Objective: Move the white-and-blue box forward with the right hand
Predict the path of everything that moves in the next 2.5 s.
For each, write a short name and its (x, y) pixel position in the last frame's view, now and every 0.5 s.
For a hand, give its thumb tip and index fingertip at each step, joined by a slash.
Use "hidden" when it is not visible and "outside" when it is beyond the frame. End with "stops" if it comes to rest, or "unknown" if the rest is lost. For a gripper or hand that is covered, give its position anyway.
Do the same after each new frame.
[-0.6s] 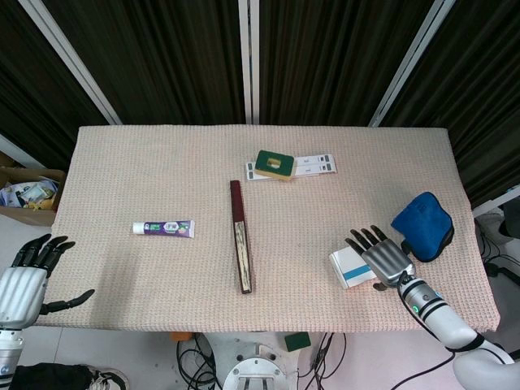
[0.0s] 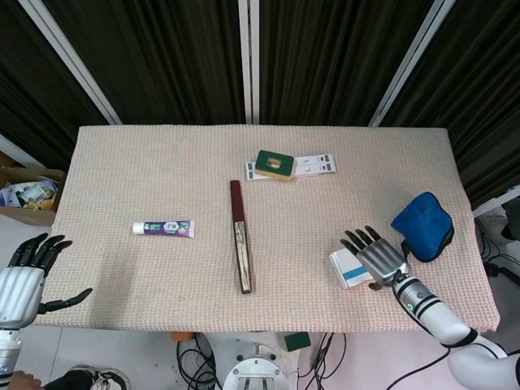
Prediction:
white-and-blue box: (356, 264) (352, 262) (328, 236) (283, 204) (275, 206) (275, 206)
right robot hand: (370, 286)/(341, 241) (359, 283)/(331, 239) (336, 256)/(313, 216) (285, 225)/(264, 187) (281, 228)/(254, 186) (344, 248)/(325, 199)

